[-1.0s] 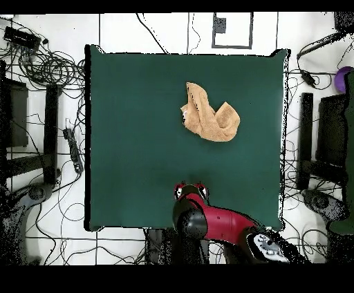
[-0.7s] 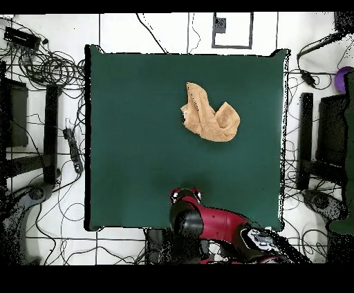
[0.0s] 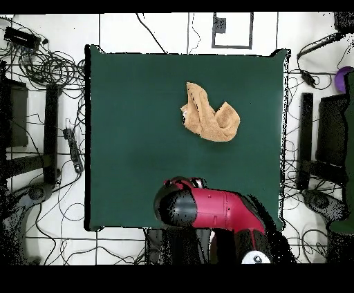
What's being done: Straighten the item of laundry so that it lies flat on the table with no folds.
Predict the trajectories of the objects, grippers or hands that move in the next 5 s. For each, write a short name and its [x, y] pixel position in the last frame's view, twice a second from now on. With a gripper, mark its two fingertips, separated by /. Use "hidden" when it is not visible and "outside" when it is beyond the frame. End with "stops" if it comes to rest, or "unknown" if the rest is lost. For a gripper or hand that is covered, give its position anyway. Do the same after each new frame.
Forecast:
red robot arm gripper: [175, 183]/[189, 182] [184, 165]/[199, 163] [186, 151]/[201, 150] [184, 151]/[196, 148] [191, 154]/[202, 152] [199, 152]/[212, 151] [205, 148]/[220, 149] [214, 149]/[229, 151] [211, 155]/[225, 158] [196, 163]/[208, 168] [199, 166]/[211, 172]

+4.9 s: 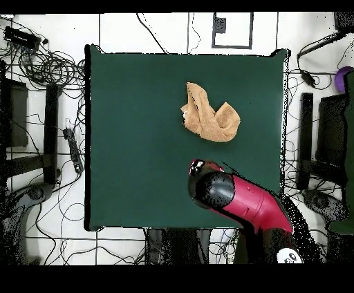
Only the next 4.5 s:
red robot arm gripper: [199, 166]/[211, 172] [199, 166]/[211, 172] [198, 167]/[210, 172] [199, 167]/[211, 172] [194, 170]/[206, 176] [188, 191]/[199, 197] [183, 226]/[195, 230] [179, 241]/[191, 243] [166, 239]/[179, 243] [160, 237]/[173, 242]

